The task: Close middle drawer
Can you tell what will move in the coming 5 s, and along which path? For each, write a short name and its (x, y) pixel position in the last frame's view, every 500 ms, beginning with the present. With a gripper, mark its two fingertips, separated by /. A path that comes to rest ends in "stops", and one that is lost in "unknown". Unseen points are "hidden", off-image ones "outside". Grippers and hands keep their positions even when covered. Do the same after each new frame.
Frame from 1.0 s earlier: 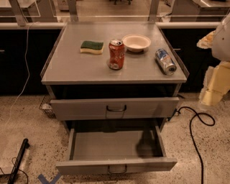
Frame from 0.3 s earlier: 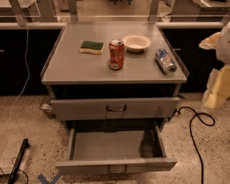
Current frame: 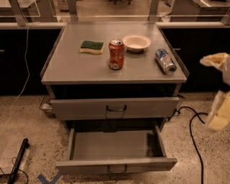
robot gripper: (201, 61)/(209, 129) (196, 93)/(206, 159) (184, 120)/(190, 176) (171, 149)/(172, 169) (167, 160)/(168, 163) (165, 161)/(165, 164) (157, 165)/(158, 168) (151, 168)/(152, 172) (146, 173)/(147, 176) (146, 172)/(147, 175) (147, 167)/(148, 171)

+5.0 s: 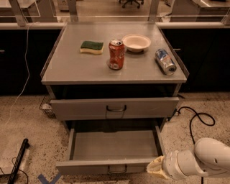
gray drawer with metal handle: (116, 150) (116, 150) (116, 150) (116, 150) (116, 150) (116, 150) (116, 150) (116, 150) (116, 150) (115, 143) (114, 140)
robot gripper: (147, 167)/(148, 171) (146, 168)/(146, 171) (146, 171)/(146, 174) (146, 173)/(147, 176) (145, 172)/(146, 175) (144, 173)/(145, 176) (143, 173)/(144, 176) (143, 171)/(142, 178) (141, 165)/(139, 182) (142, 157)/(137, 179) (140, 153)/(136, 170)

